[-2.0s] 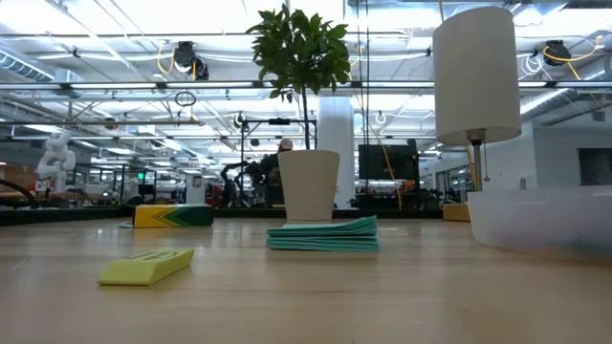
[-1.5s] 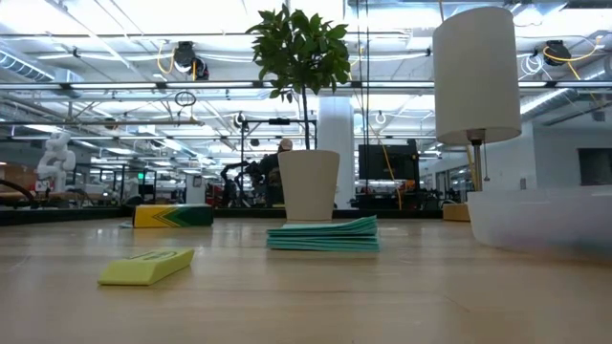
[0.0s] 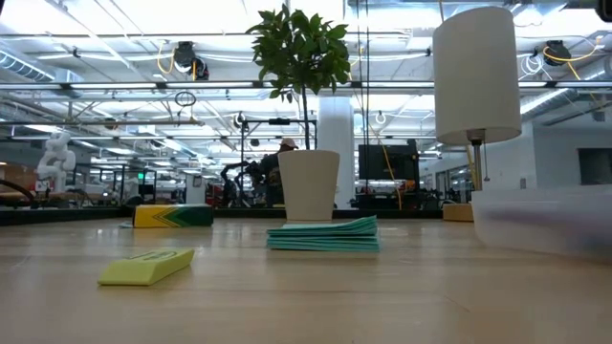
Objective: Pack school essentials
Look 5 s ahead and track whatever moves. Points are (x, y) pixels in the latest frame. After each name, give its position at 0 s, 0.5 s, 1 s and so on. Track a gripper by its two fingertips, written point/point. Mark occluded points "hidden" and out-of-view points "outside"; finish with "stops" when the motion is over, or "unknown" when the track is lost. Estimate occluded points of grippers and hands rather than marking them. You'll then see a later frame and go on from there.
robot's left gripper: outside (161, 20)/(187, 4) (150, 110)/(165, 101) (112, 162)/(119, 152) (150, 172)/(144, 171) (149, 184)/(149, 188) (151, 201)/(154, 202) (162, 212)/(164, 214) (180, 214)/(187, 217) (182, 226)/(188, 234) (185, 228)/(190, 234)
robot's right gripper: outside outside (496, 10)/(496, 10) (478, 21)/(478, 21) (477, 21)/(477, 21) (476, 21)/(476, 21) (472, 14)/(472, 14) stops

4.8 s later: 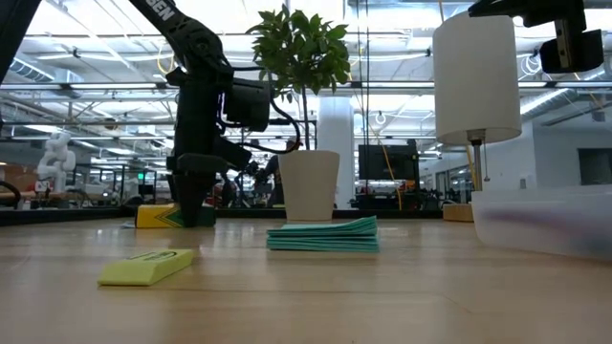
yellow and green crayon box: (175, 216) (175, 216) (176, 214) (178, 203) (155, 158) (194, 110) (258, 69) (298, 43) (320, 52) (339, 52) (350, 48)
robot's left gripper: (185, 227)/(190, 235) (185, 228)/(190, 235) (184, 226)/(189, 232) (186, 210)/(194, 211) (178, 173)/(177, 163) (210, 119)/(200, 102) (282, 79)/(281, 56) (312, 56)/(319, 28) (327, 66)/(337, 41) (348, 65)/(362, 38) (365, 55)/(377, 28)
robot's right gripper: (472, 11)/(472, 11) (472, 11)/(472, 11) (472, 11)/(472, 11) (471, 11)/(471, 11) (471, 12)/(471, 12) (436, 8)/(439, 15) outside/(389, 36) outside/(374, 50) (352, 4)/(363, 55) (352, 19)/(365, 64) (354, 27)/(365, 64)

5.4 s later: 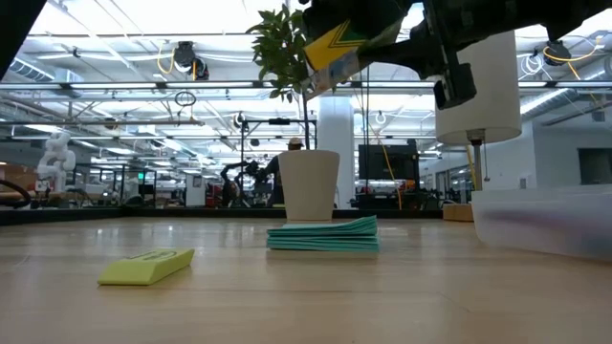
yellow and green crayon box: (352, 47) (351, 47) (351, 47) (348, 43) (350, 38) hidden hidden hidden (595, 14) (591, 56) (591, 121)
robot's left gripper: (365, 55)/(375, 29) (365, 55)/(375, 29) (365, 55)/(375, 29) (360, 58)/(373, 29) (356, 57)/(370, 25) (333, 40)/(345, 1) (271, 16)/outside outside outside outside outside
robot's right gripper: (355, 31)/(364, 61) (356, 33)/(364, 59) (356, 33)/(364, 59) (356, 34)/(362, 55) (357, 37)/(361, 53) (359, 30)/(363, 45) outside outside outside outside outside

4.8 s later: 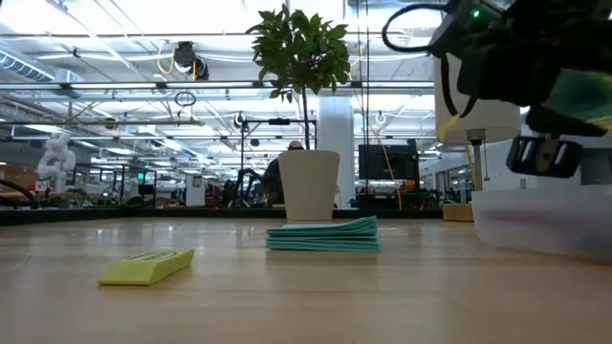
yellow and green crayon box: (588, 98) (595, 156) (592, 168) (588, 179) (585, 191) stops
robot's left gripper: outside outside outside outside (262, 33)/outside (182, 91)/(223, 2) (141, 102)/(211, 31) (306, 115)/(319, 78) (344, 164)/(346, 167) (364, 216)/(375, 230) (357, 219)/(365, 234)
robot's right gripper: outside outside outside/(579, 189) (529, 118)/(510, 155) outside outside outside outside outside stops

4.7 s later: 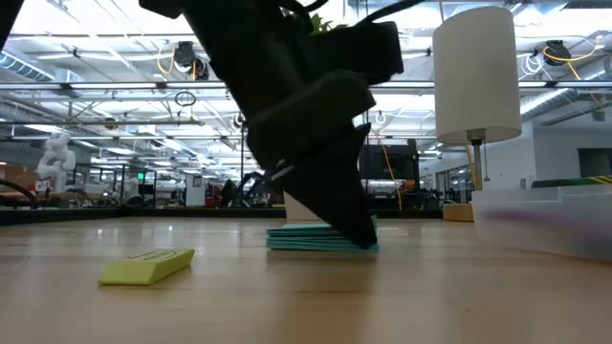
teal sticky note pad: (323, 236) (327, 234) (330, 231) (345, 227) (360, 220) (372, 207) (380, 199) (381, 200) (382, 201) (388, 201) (411, 170)
robot's left gripper: (354, 220)/(366, 239) (357, 235)/(362, 250) (364, 243)/(368, 254) (382, 241)/(382, 241) (395, 198)/(395, 198) (396, 157)/(396, 157) (399, 120)/(399, 120) (400, 122)/(400, 122) (400, 122)/(400, 122) (402, 120)/(402, 120) (349, 81)/(357, 63)
robot's right gripper: outside outside outside outside outside outside/(460, 27) (472, 78)/(440, 98) (430, 127)/(403, 138) (422, 158)/(404, 159) (414, 157)/(413, 157) (412, 116)/(412, 117)

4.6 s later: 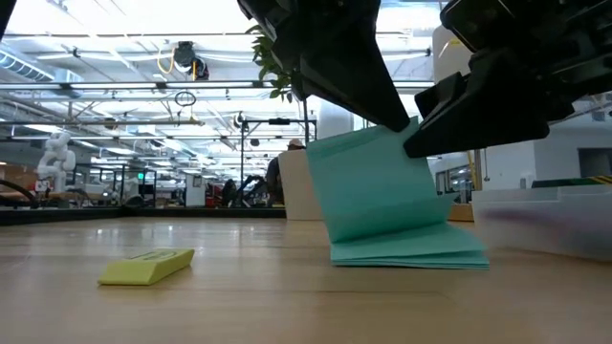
teal sticky note pad: (390, 202) (416, 161) (442, 121) (469, 81) (532, 18) hidden hidden hidden hidden hidden hidden
robot's left gripper: (403, 120)/(403, 120) (317, 66)/(326, 37) (206, 80)/(214, 60) (212, 103)/(228, 85) (215, 119)/(234, 100) (203, 119)/(222, 98) (242, 90)/(269, 56) (246, 87)/(273, 53) (242, 85)/(269, 50) stops
robot's right gripper: (415, 157)/(414, 157) (412, 87)/(412, 87) outside outside outside outside outside outside outside outside outside

